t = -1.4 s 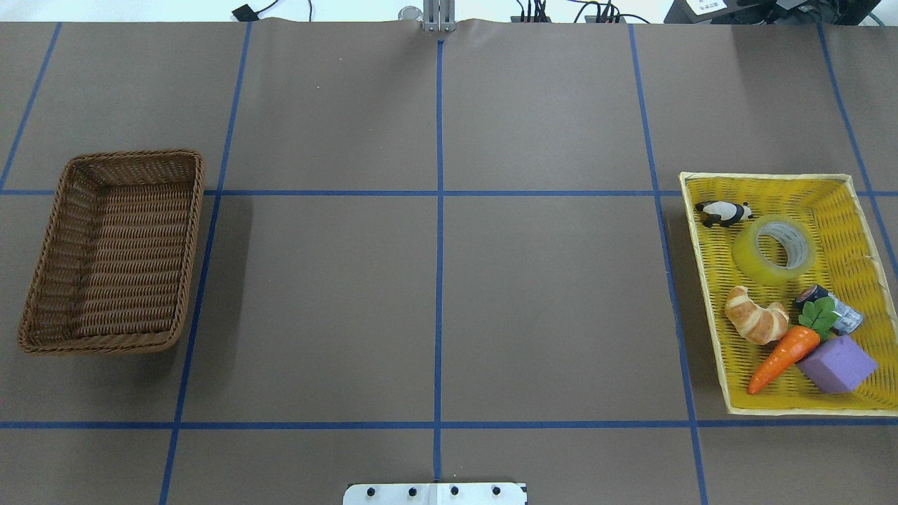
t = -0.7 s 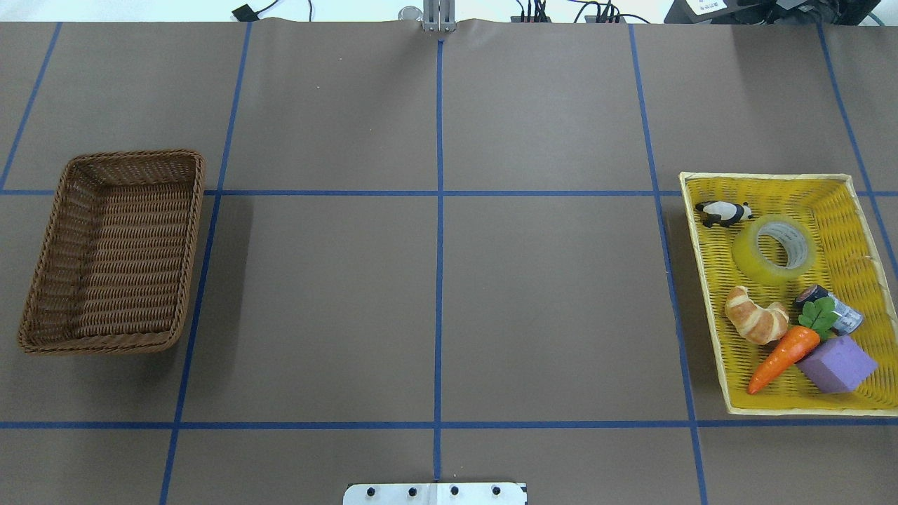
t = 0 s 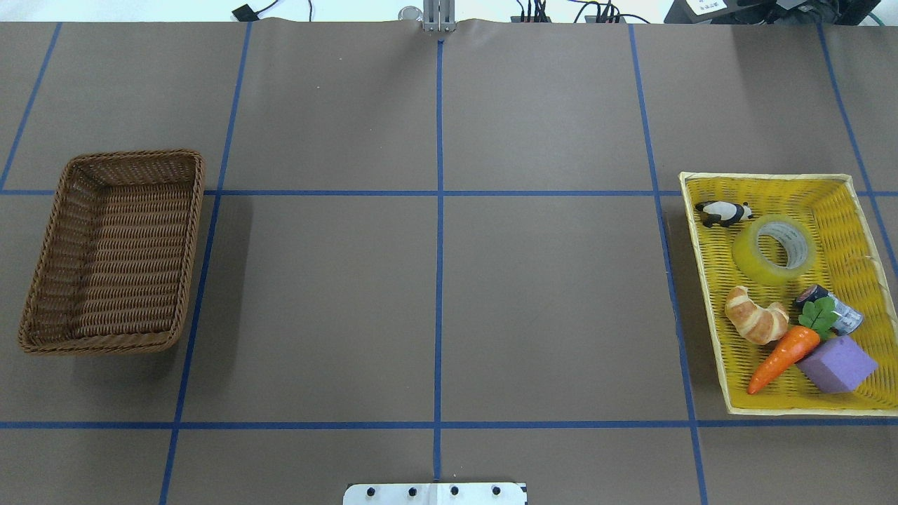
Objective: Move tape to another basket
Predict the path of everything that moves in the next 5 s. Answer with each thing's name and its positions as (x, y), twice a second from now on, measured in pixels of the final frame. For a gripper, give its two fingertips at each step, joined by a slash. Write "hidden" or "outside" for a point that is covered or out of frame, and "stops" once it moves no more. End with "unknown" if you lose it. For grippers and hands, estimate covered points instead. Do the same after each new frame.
yellow tape roll: (775, 248) (775, 248) (775, 248) (775, 248) (775, 248) (775, 248) (775, 248) (773, 248) (769, 246) (766, 241) (766, 205)
robot's right gripper: outside outside outside (883, 158)/outside (834, 184)/(874, 164) (805, 207)/(842, 187) (788, 228)/(823, 208) (777, 237)/(811, 217) (777, 239)/(806, 221) (779, 234)/(786, 228) (778, 198)/(785, 193)

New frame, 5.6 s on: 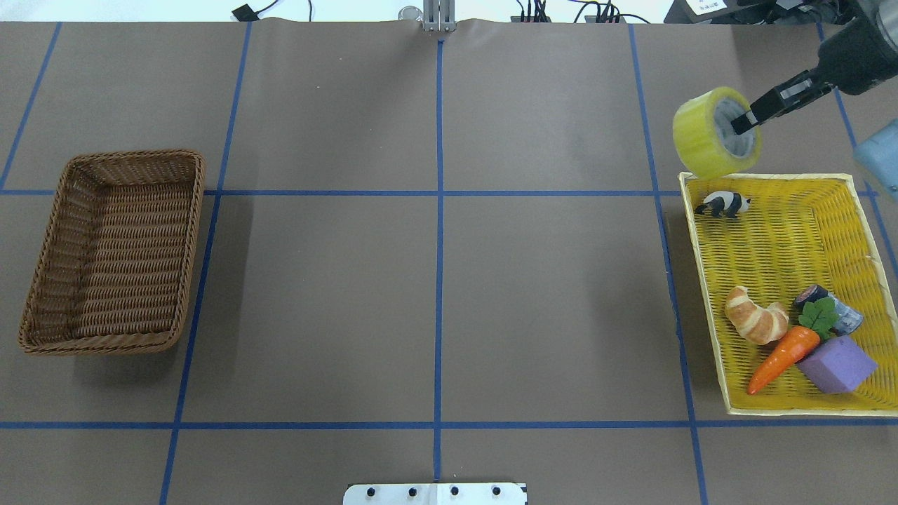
yellow tape roll: (717, 133) (627, 107) (548, 112) (497, 147) (434, 200) (405, 232) (395, 244) (389, 255) (391, 257) (362, 293) (344, 274)
robot's left gripper: outside outside/(4, 50) (130, 94)/(157, 48) (231, 138)/(243, 70) (295, 176)/(282, 91) (335, 204)/(322, 117) (378, 232)/(367, 145) (395, 241)/(385, 155) (405, 233)/(396, 161) (387, 267)/(386, 248) (368, 246)/(366, 228)
robot's right gripper: (731, 129)/(738, 126) (639, 110)/(648, 111) (566, 126)/(574, 132) (522, 156)/(529, 164) (450, 220)/(457, 229) (429, 254)/(435, 263) (419, 264)/(425, 273) (412, 275)/(418, 284) (409, 273)/(417, 284) (409, 231)/(430, 277) (435, 229)/(456, 275)

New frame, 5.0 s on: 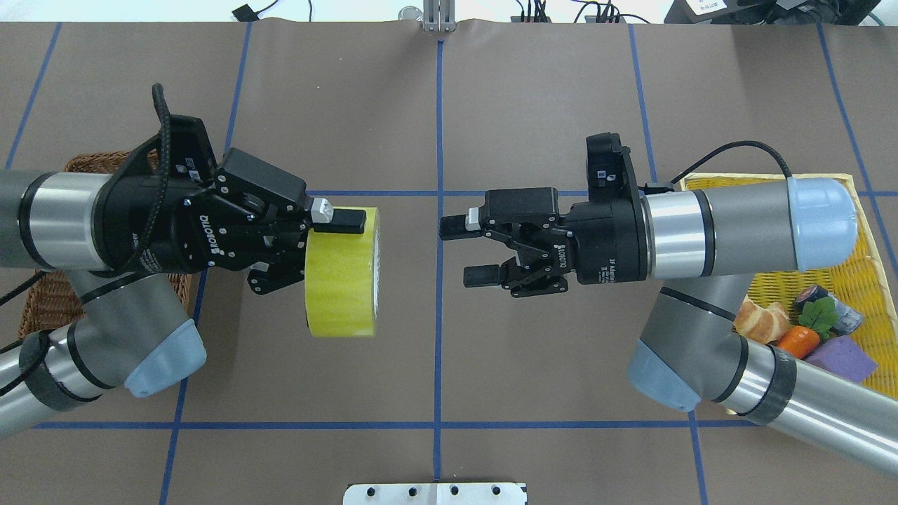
yellow tape roll: (342, 272) (307, 195) (220, 154) (151, 155) (114, 175) (99, 205) (122, 230) (133, 232) stops
robot's left gripper: (367, 240)/(365, 222) (328, 163)/(328, 147) (240, 129)/(245, 118) (179, 143)/(188, 137) (146, 169)/(157, 167) (135, 205)/(148, 205) (148, 228)/(166, 229) (101, 209)/(153, 219) outside/(37, 173) outside outside
robot's right gripper: (440, 228)/(461, 273) (532, 145)/(549, 187) (615, 79)/(641, 107) (696, 59)/(739, 64) (771, 92)/(822, 77) (821, 132)/(874, 110) (839, 150)/(892, 129) (856, 158)/outside outside outside outside

